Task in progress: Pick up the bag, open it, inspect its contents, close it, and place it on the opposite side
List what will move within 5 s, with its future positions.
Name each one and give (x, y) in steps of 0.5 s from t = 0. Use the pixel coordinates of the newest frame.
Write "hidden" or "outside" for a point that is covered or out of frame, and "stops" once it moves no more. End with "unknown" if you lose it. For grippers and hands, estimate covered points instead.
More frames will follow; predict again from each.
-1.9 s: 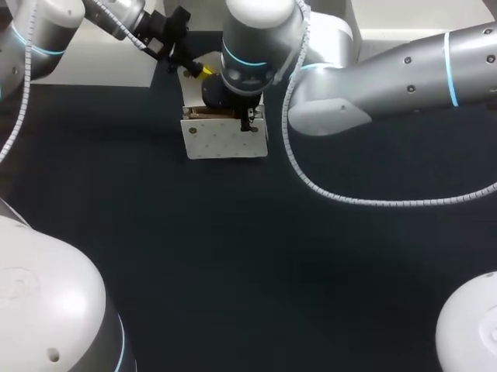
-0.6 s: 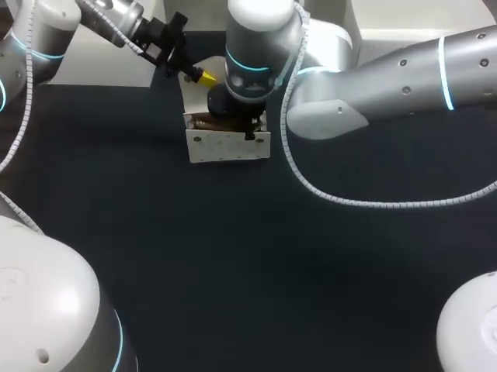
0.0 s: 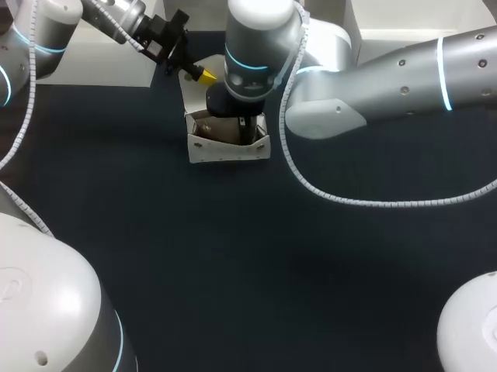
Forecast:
white handbag: (226, 115) (226, 115) (226, 115) (225, 113) (223, 112) (227, 112) (227, 118) (226, 124) (225, 128) (224, 132) (224, 133)
robot's left gripper: (210, 76) (210, 76) (209, 76) (209, 75) (210, 74) (217, 73) (218, 85) (218, 88) (223, 99) (218, 103) (221, 106)
robot's right gripper: (243, 123) (242, 122) (242, 121) (240, 113) (240, 91) (246, 101) (248, 119) (248, 117) (246, 143) (245, 146) (246, 150)

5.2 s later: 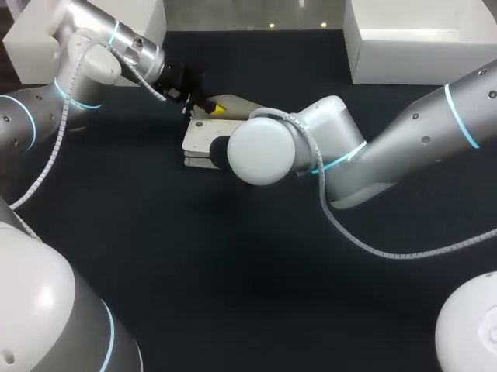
white handbag: (224, 133) (224, 133) (224, 134) (224, 137) (224, 137) (224, 140) stops
robot's left gripper: (221, 107) (221, 107) (220, 109) (220, 115) (217, 105) (215, 116) (214, 117) (213, 131) stops

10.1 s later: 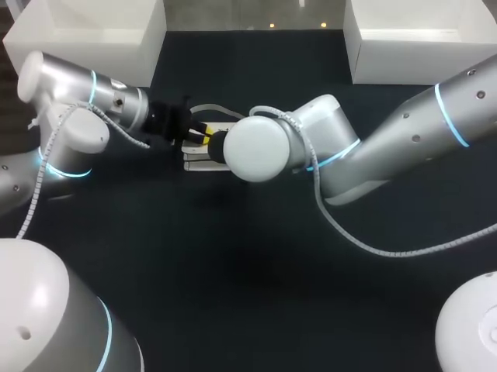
robot's left gripper: (211, 136) (208, 134) (208, 130) (201, 120) (187, 120) (182, 119) (186, 111) (177, 106) (170, 110) (174, 114) (172, 116)
robot's right gripper: (246, 148) (245, 147) (246, 148) (249, 136) (257, 119) (261, 112) (262, 106) (270, 98) (282, 104) (276, 99) (281, 107)

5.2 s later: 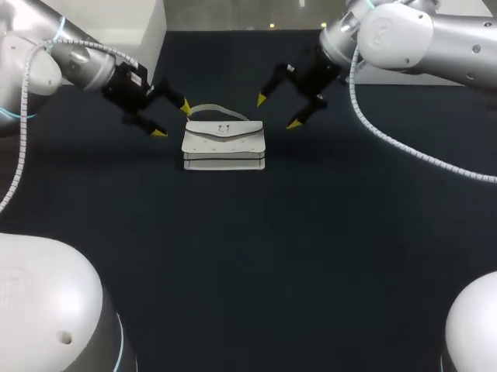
robot's left gripper: (173, 120) (177, 121) (182, 123) (186, 123) (188, 127) (188, 131) (188, 130) (188, 130) (188, 131) (187, 132) (184, 129)
robot's right gripper: (277, 113) (274, 115) (270, 124) (260, 127) (257, 129) (259, 134) (258, 132) (258, 132) (256, 133) (257, 134) (263, 131)

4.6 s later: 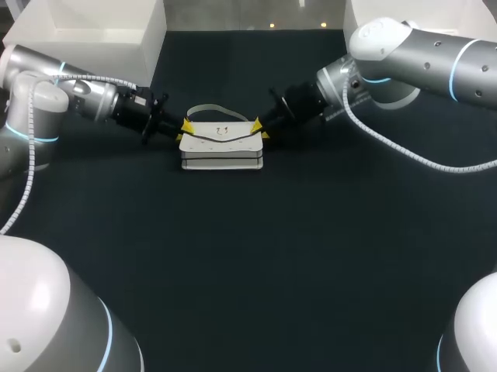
white handbag: (221, 143) (222, 143) (223, 143) (222, 143) (205, 139) (194, 137) (162, 131) (130, 126) (102, 119) (85, 120) (75, 120)
robot's left gripper: (187, 132) (182, 131) (183, 138) (182, 142) (162, 133) (156, 129) (121, 123) (87, 119) (59, 115) (41, 115) (24, 119)
robot's right gripper: (257, 133) (268, 130) (287, 124) (299, 122) (309, 117) (316, 115) (336, 102) (352, 97) (358, 89) stops

